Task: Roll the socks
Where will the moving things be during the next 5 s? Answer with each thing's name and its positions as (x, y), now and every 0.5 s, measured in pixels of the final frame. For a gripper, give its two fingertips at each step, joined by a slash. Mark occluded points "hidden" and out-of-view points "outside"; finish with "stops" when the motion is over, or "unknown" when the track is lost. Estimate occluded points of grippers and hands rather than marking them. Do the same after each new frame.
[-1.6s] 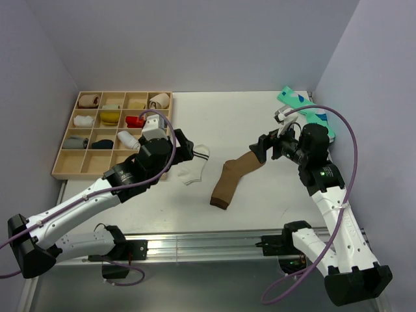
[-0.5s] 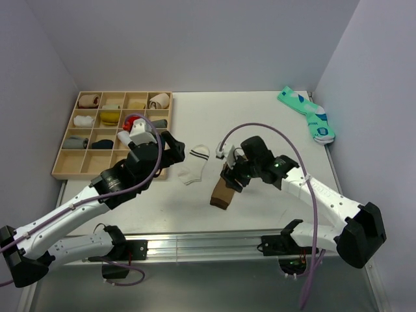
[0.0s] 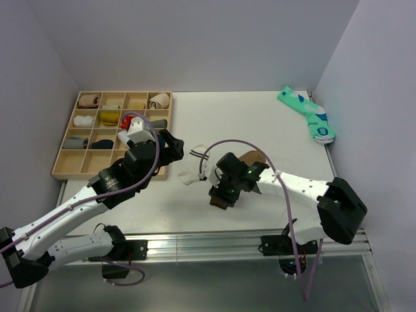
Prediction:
brown sock: (233, 175) (233, 175) (233, 175) (228, 171) (224, 166) stops
robot's left gripper: (161, 147)/(181, 141) (157, 143)/(177, 137) (157, 145)/(177, 139) (158, 146)/(178, 140) (155, 148)/(175, 141) (159, 160)/(177, 155) (160, 159)/(177, 154) (160, 160)/(177, 155) (162, 161)/(179, 156) (164, 162)/(180, 158) (179, 169)/(189, 169)
robot's right gripper: (222, 204)/(225, 194) (217, 209)/(219, 201) (217, 206)/(219, 201) (212, 197)/(212, 196) (204, 193)/(204, 192) (214, 196)/(216, 188) (218, 199)/(220, 192) (217, 199)/(218, 193) (217, 199)/(218, 194) (218, 194)/(218, 194) (221, 194)/(221, 194)

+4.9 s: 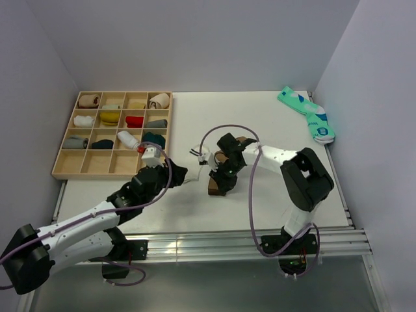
robot's left gripper: (176, 169)/(186, 168) (199, 172)/(208, 175) (213, 179)/(219, 184) (217, 184)/(223, 189) (219, 185)/(224, 189) (219, 186)/(224, 190) (221, 185)/(225, 188) (222, 186)/(224, 188) (225, 184)/(225, 184) stops
robot's right gripper: (221, 193)/(221, 193) (224, 194)/(224, 194) (227, 194)/(227, 194) (228, 192)/(228, 192) (228, 189)/(228, 189) (230, 188)/(230, 188) (229, 187)/(229, 187) (229, 185)/(229, 185) (231, 186)/(232, 185) (232, 173)/(235, 170) (237, 184)/(240, 180)

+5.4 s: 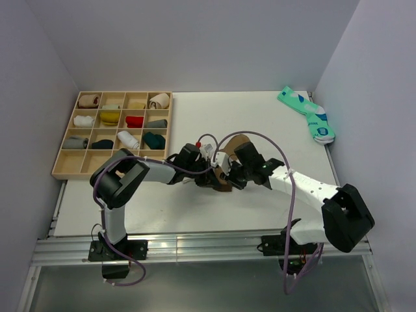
robot's left gripper: (220, 186)/(220, 186) (217, 189)/(217, 189) (216, 190)/(216, 190) (216, 190)/(216, 190) (216, 190)/(216, 190) (214, 189)/(216, 188) (212, 187)/(216, 186) (210, 186)/(214, 186) (206, 185)/(209, 185) (211, 178)/(215, 179) (218, 178)/(221, 180)
robot's right gripper: (228, 184)/(230, 180) (224, 190)/(224, 185) (220, 196)/(220, 192) (219, 195)/(220, 191) (220, 193)/(220, 192) (222, 191)/(222, 191) (223, 189)/(223, 189) (223, 189)/(223, 189) (223, 188)/(223, 188) stops

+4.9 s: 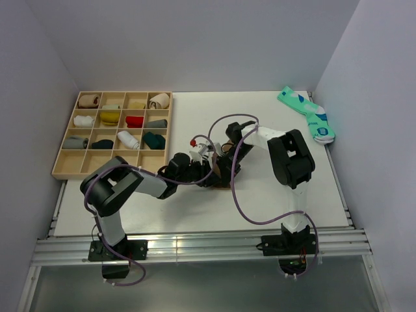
robot's left gripper: (217, 178)/(221, 179) (218, 182)/(221, 184) (218, 184)/(222, 186) (218, 185)/(221, 187) (221, 186)/(221, 186) (221, 186)/(221, 186) (220, 186)/(220, 186) (216, 188)/(216, 188) stops
robot's right gripper: (223, 186)/(223, 186) (223, 186)/(223, 186) (224, 185)/(224, 185) (225, 184)/(225, 184) (224, 183)/(225, 183) (229, 177)/(231, 174) (233, 185)/(235, 179) (228, 188)/(229, 179) (221, 196)/(221, 187) (220, 194)/(220, 186) (220, 192)/(220, 189)

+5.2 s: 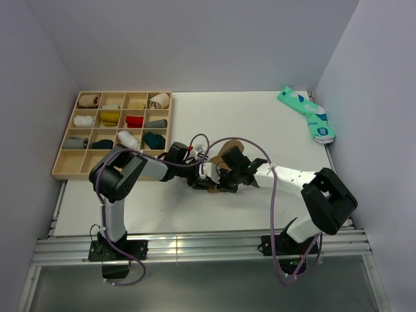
robot's left gripper: (212, 188)/(215, 187) (207, 185)/(211, 183) (204, 183)/(208, 182) (210, 178)/(215, 179) (214, 179)/(218, 181) (214, 182)/(218, 183) (216, 184)/(216, 184) (218, 185)/(218, 185) (218, 186)/(218, 186) (214, 190)/(214, 190) (211, 191)/(211, 191)
robot's right gripper: (221, 190)/(221, 188) (224, 189)/(224, 188) (223, 187)/(223, 186) (223, 187)/(223, 186) (223, 187)/(223, 187) (222, 185)/(223, 184) (222, 184)/(223, 184) (226, 182)/(228, 179) (232, 181)/(234, 176) (229, 183)/(231, 176) (221, 196)/(222, 187)

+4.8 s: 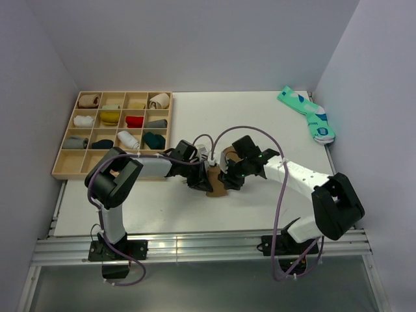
brown sock: (220, 170) (220, 171) (220, 172) (221, 172) (223, 172) (226, 172) (227, 172) stops
robot's left gripper: (212, 191)/(212, 191) (211, 191)/(211, 191) (211, 191)/(211, 191) (210, 191)/(212, 190) (205, 184)/(208, 183) (214, 177)/(218, 177) (218, 182)/(223, 184) (220, 187)/(225, 189) (224, 187)/(224, 187) (224, 187)/(224, 187) (223, 191)/(223, 191)
robot's right gripper: (224, 188)/(225, 180) (219, 195)/(219, 186) (218, 198)/(218, 189) (220, 194)/(220, 192) (225, 192)/(225, 191) (227, 193)/(227, 192) (229, 192)/(229, 191) (229, 192)/(229, 191) (229, 192)/(231, 190) (233, 182)/(236, 176) (238, 183)/(241, 175)

